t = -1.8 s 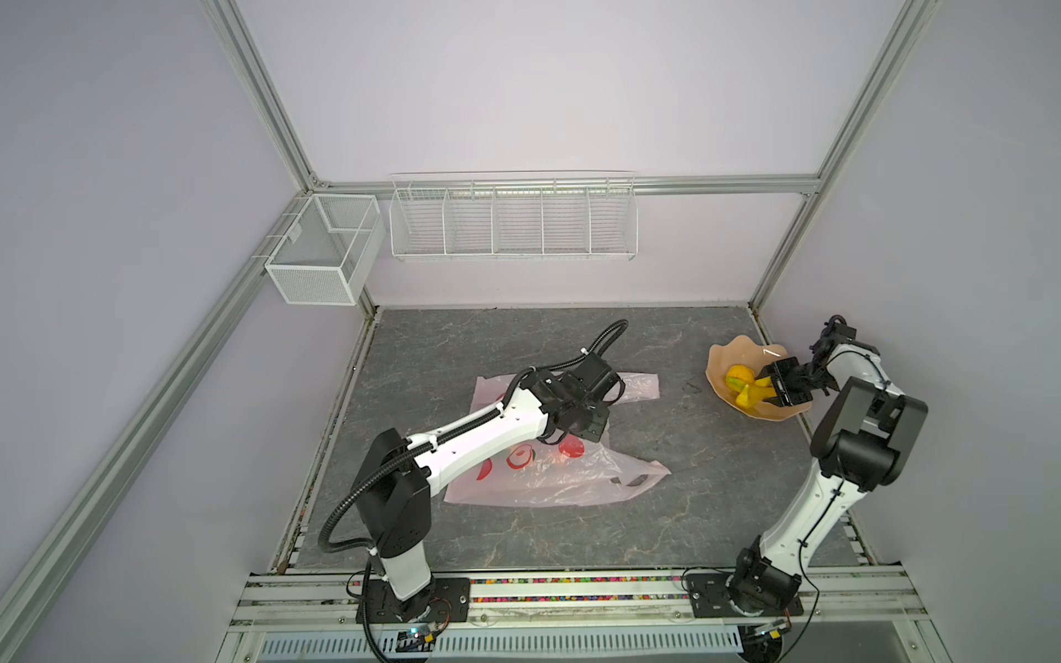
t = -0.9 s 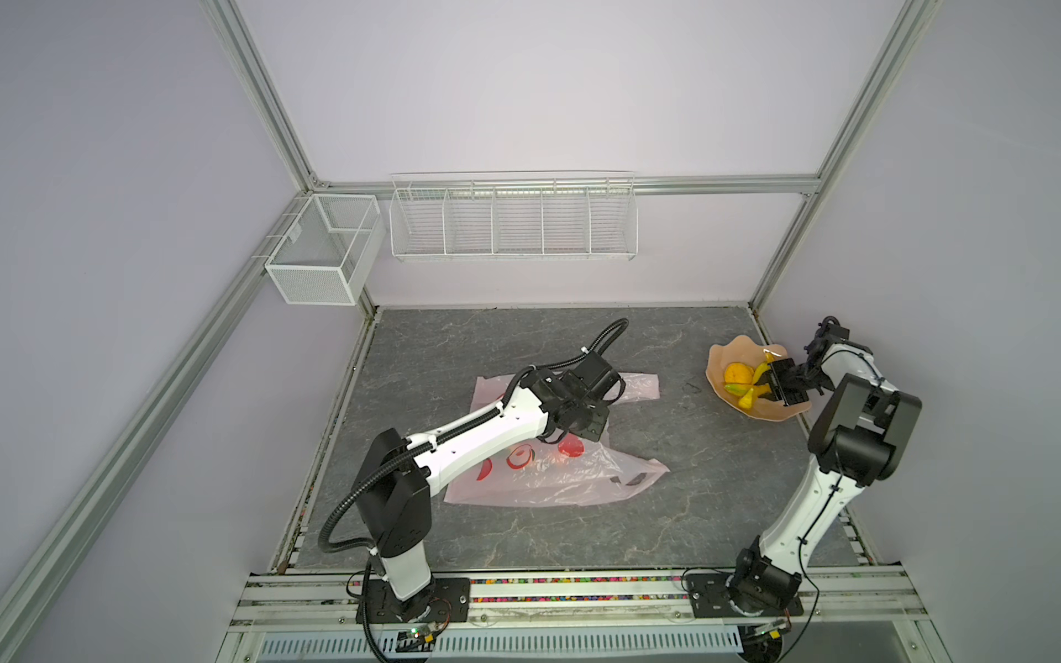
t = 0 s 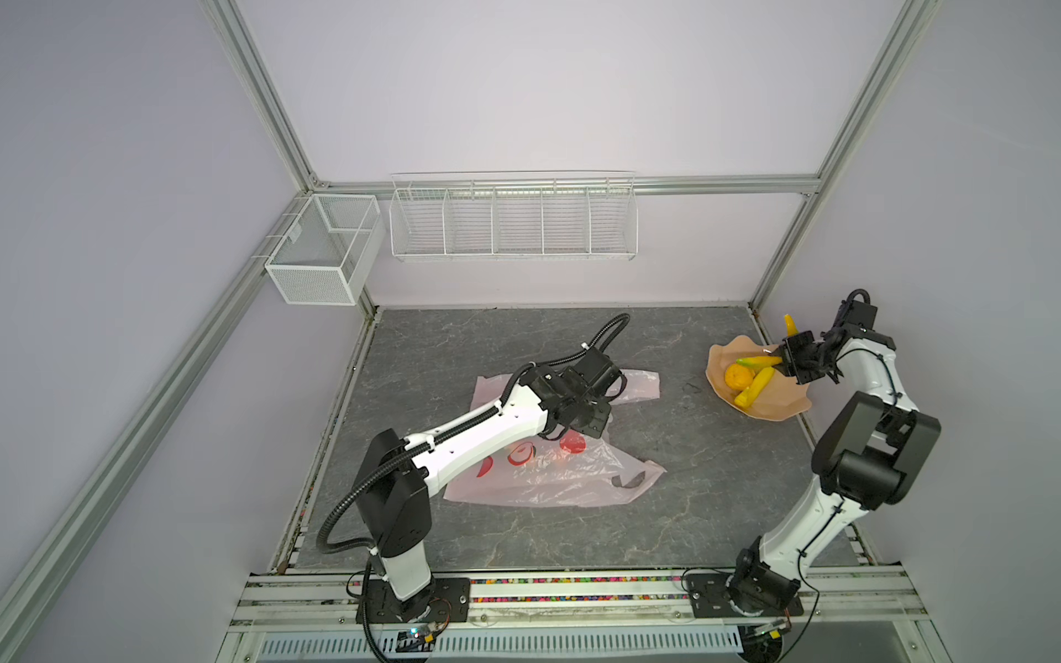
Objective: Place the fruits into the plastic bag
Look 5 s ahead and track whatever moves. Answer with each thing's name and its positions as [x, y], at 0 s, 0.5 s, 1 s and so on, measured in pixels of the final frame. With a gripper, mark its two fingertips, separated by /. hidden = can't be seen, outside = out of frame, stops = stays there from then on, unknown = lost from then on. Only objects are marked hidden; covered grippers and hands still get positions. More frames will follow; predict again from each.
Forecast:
long yellow banana: [773, 353] [766, 351] [748, 360] [699, 397] [678, 429] [666, 437] [645, 420] [632, 412] [623, 408] hidden hidden
robot's right gripper: [770, 355]/[773, 364] [761, 351]/[763, 360] [745, 361]/[747, 370] [690, 405]/[695, 412] [674, 439]/[683, 441] [669, 444]/[678, 444] [644, 418]/[652, 417] [629, 403]/[637, 402] [615, 411]/[623, 412] [586, 432]/[593, 436] [557, 428]/[563, 433]

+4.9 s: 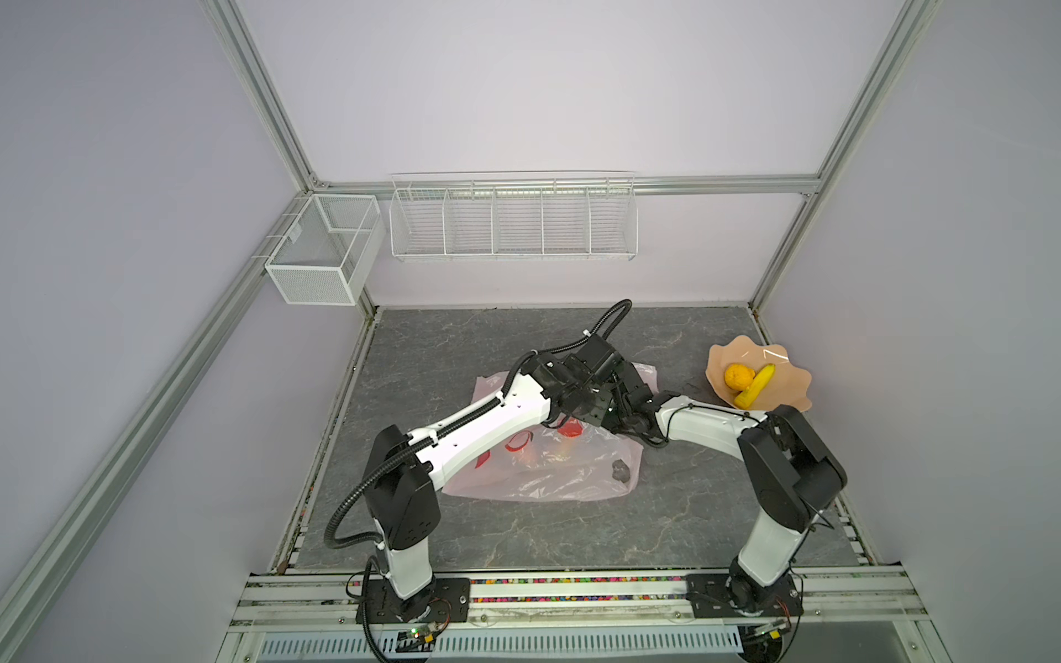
curved yellow banana: [754, 388] [754, 388] [754, 388] [754, 388] hidden hidden [754, 388] [754, 388] [756, 387] [758, 380] [751, 354]
robot's right gripper: [563, 430]/[569, 435] [544, 422]/[562, 441] [559, 429]/[587, 453] [590, 429]/[621, 453] [621, 430]/[660, 447] [701, 398]/[744, 417] [743, 386]/[780, 411] [740, 387]/[761, 403] [740, 399]/[753, 408] [743, 399]/[753, 406] [746, 371]/[756, 379]

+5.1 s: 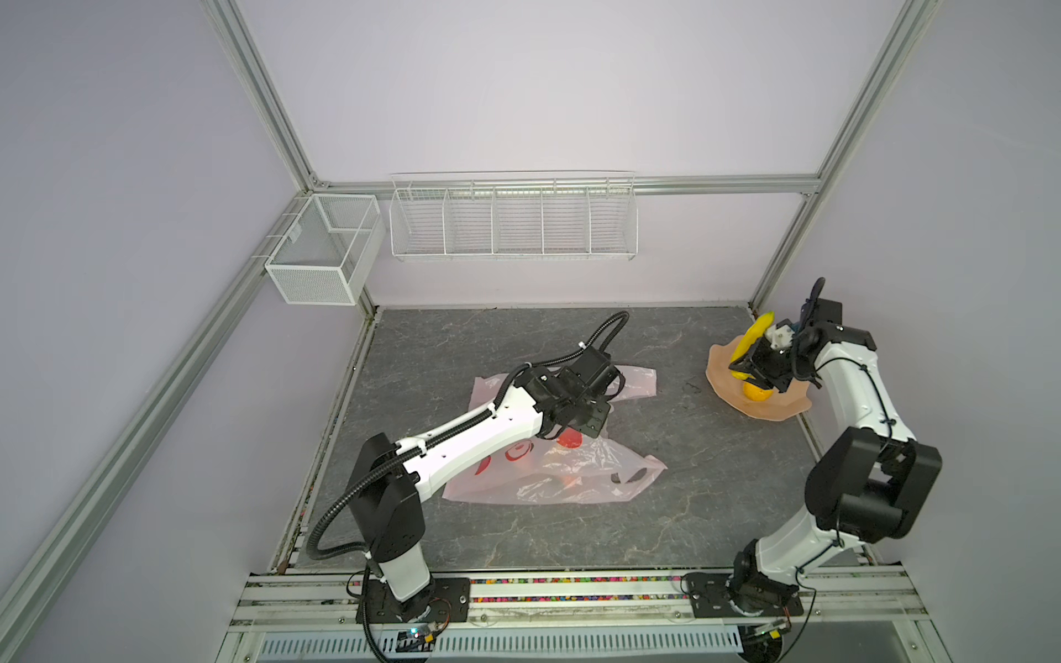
curved yellow banana: [748, 345] [686, 377] [652, 419] [629, 440] [613, 435] hidden hidden hidden hidden hidden hidden
robot's right gripper: [730, 367]/[738, 375] [672, 394]/[676, 401] [646, 444]/[650, 452] [626, 467]/[631, 474] [603, 447]/[607, 454] [555, 452]/[560, 458] [546, 443]/[560, 461] [580, 433]/[598, 453] [635, 437]/[655, 459] [704, 409]/[736, 428] [746, 393]/[792, 409]

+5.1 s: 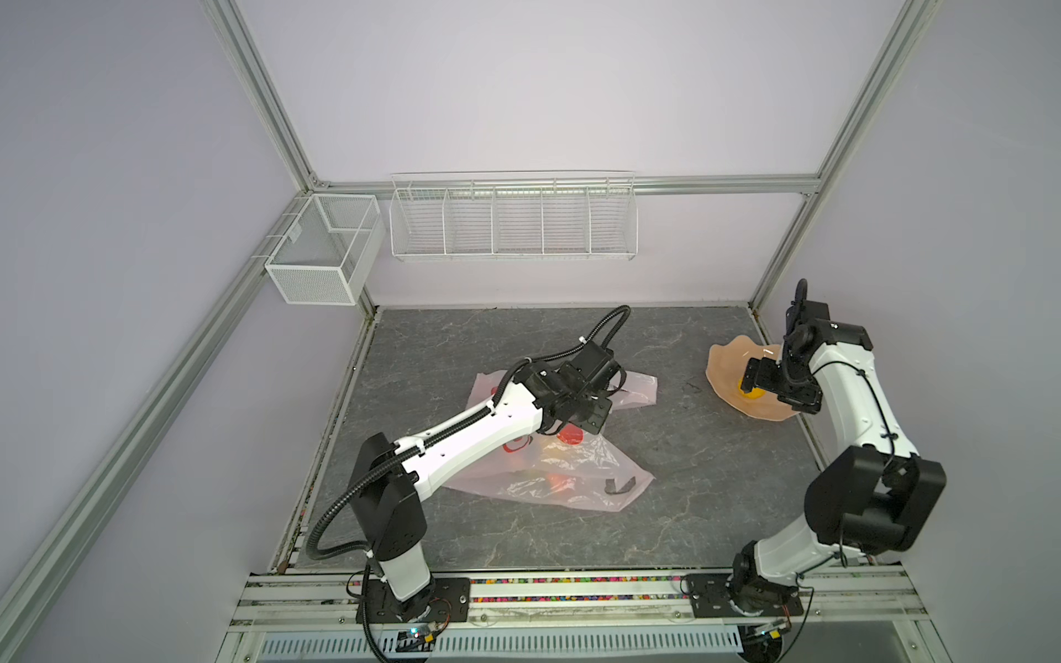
round yellow-orange fruit: [751, 385] [751, 385] [751, 385] [752, 386] [754, 386] [758, 368] [731, 350] [705, 382] [681, 415] [653, 428] hidden
robot's right gripper: [748, 391]/[793, 407] [748, 382]/[786, 398] [737, 382]/[773, 398] [736, 385]/[769, 398] [742, 388]/[764, 397] [749, 366]/[770, 376] [720, 352]/[734, 365] [699, 377]/[707, 391] [674, 421]/[681, 436] [646, 429]/[652, 443] [579, 434]/[587, 446]

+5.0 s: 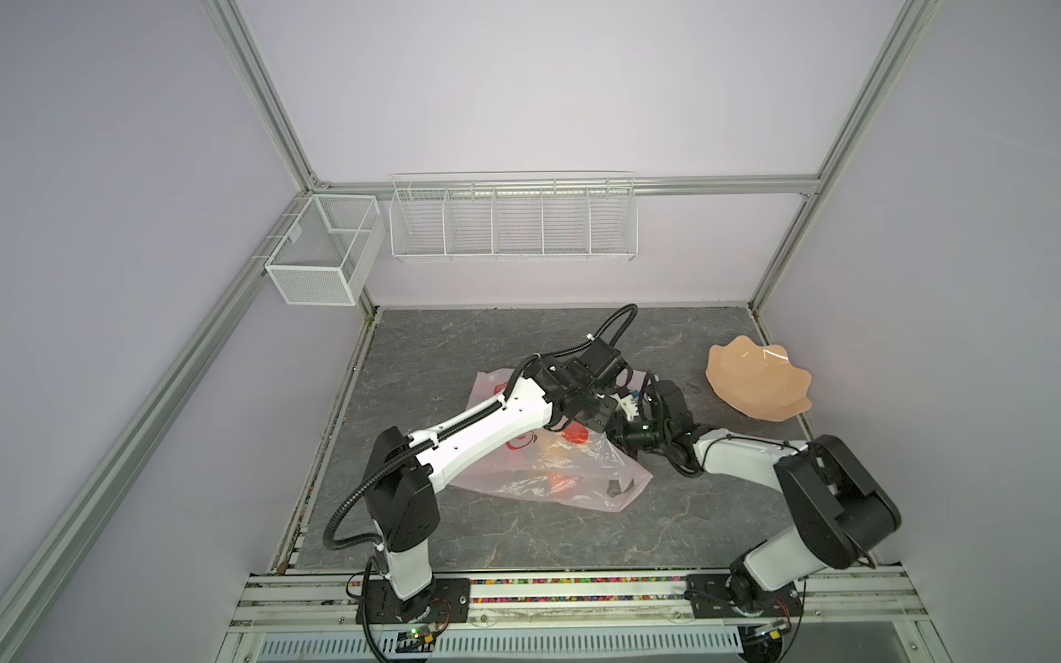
robot's right gripper: [579, 434]/[587, 446] [538, 443]/[547, 455] [538, 443]/[557, 464] [553, 442]/[572, 460] [574, 439]/[594, 458] [600, 429]/[621, 447] [635, 423]/[656, 436] [641, 450]/[666, 460] [633, 471]/[661, 479] [624, 461]/[635, 463] [631, 464]/[632, 464]

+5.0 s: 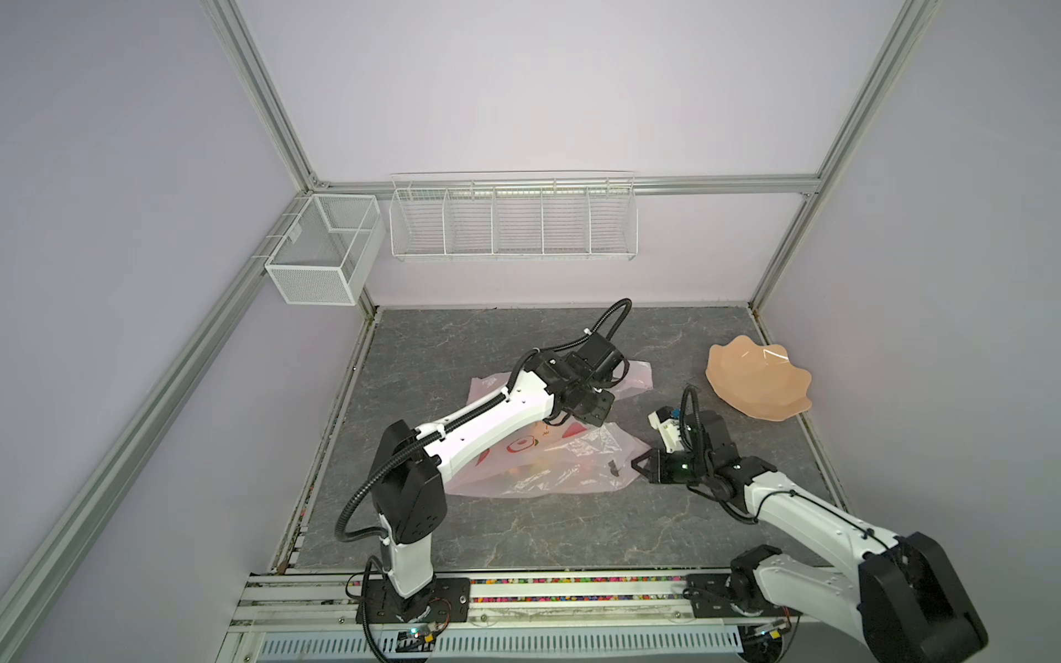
pink plastic bag: [545, 436] [545, 434] [546, 435] [547, 436] [547, 437] [547, 438] [547, 426] [574, 411] [585, 360] [576, 341] [564, 347]
robot's left gripper: [590, 406]/[596, 409] [598, 345]/[627, 356] [607, 351]/[636, 367] [614, 353]/[643, 371] [616, 369]/[641, 388] [632, 382]/[632, 382] [614, 345]/[614, 345] [584, 286]/[584, 286] [534, 252]/[534, 252] [486, 264]/[486, 264] [469, 298]/[470, 298]
robot's right gripper: [631, 464]/[632, 465] [632, 465]/[633, 466] [635, 468]/[636, 468] [637, 476]/[638, 476] [638, 480]/[639, 480] [637, 477]/[639, 477] [642, 461]/[643, 461] [667, 390]/[669, 390] [678, 332]/[680, 332] [657, 282]/[659, 282] [633, 274]/[634, 274]

